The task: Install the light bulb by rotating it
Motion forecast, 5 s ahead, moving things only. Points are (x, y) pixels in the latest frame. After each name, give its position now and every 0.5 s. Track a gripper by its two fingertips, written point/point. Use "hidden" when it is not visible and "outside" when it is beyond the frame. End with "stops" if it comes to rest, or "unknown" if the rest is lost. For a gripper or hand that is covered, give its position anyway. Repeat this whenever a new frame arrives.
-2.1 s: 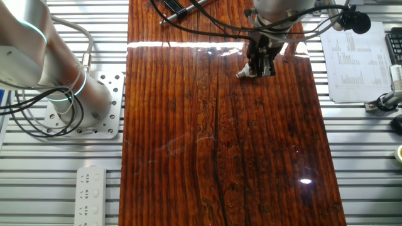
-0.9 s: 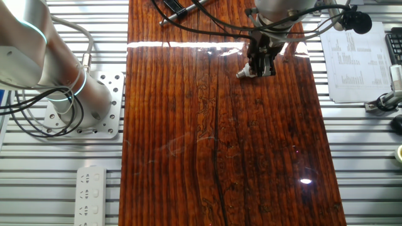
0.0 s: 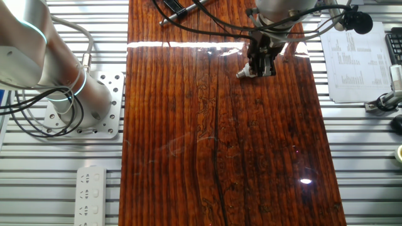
black robot gripper: (263, 76)/(258, 59) (263, 76)/(258, 59) (263, 76)/(258, 59) (263, 76)/(258, 59) (263, 76)/(258, 59) (263, 76)/(258, 59) (263, 74)/(258, 57) (272, 69)/(266, 57) (276, 61)/(269, 56) (273, 56)/(271, 52) (272, 57)/(270, 53)

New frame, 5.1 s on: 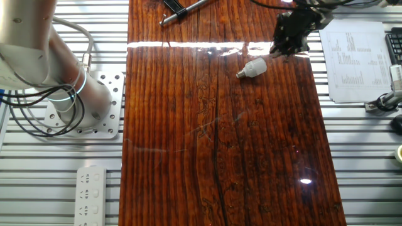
black robot gripper: (272, 57)/(269, 53) (271, 56)/(264, 43) (266, 52)/(261, 39) (269, 57)/(260, 40) (265, 61)/(255, 44) (262, 64)/(252, 47) (262, 66)/(252, 50) (263, 68)/(252, 51) (265, 68)/(254, 52) stops

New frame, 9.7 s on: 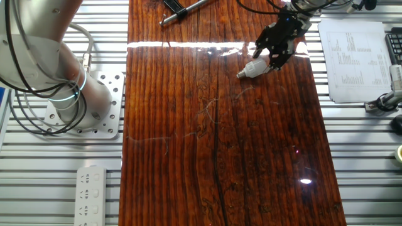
white light bulb: (254, 68) (254, 68) (254, 68) (254, 68) (254, 68) (254, 68) (254, 68) (254, 68) (256, 65) (259, 59) (263, 52)
black robot gripper: (264, 72)/(254, 58) (265, 72)/(254, 57) (266, 72)/(255, 57) (266, 72)/(255, 57) (265, 73)/(254, 58) (264, 73)/(254, 58) (264, 73)/(255, 58) (264, 73)/(255, 59) (265, 69)/(257, 56) (268, 63)/(260, 48) (272, 56)/(264, 40)

